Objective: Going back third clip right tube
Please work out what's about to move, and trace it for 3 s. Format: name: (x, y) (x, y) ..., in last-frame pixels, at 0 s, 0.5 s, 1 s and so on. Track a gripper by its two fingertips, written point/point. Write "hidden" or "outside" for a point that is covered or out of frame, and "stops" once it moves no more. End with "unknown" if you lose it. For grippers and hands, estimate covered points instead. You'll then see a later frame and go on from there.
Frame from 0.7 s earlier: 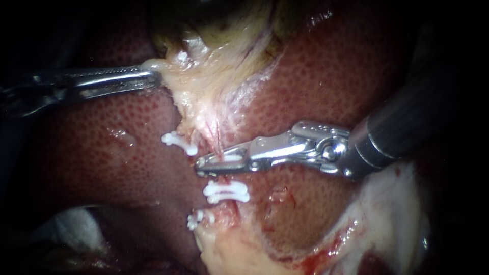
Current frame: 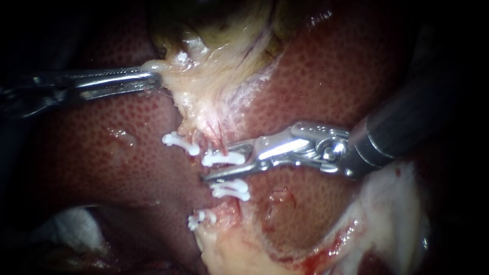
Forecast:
green gallbladder with fatty neck: (219, 47) (219, 47) (219, 47) (219, 47) (222, 47) (228, 48) (233, 49)
white surgical clip: (223, 159) (221, 154) (220, 156) (220, 157) (226, 158) (237, 158) (246, 158)
left gripper: (160, 74)/(161, 83) (160, 75)/(161, 84) (159, 75)/(160, 84) (158, 75)/(160, 85) (165, 80)/(166, 90) (187, 90)/(188, 101) (216, 101)/(218, 112)
right gripper: (208, 152)/(202, 179) (222, 137)/(212, 169) (248, 133)/(245, 168) (278, 130)/(281, 171) (295, 133)/(299, 176) stops

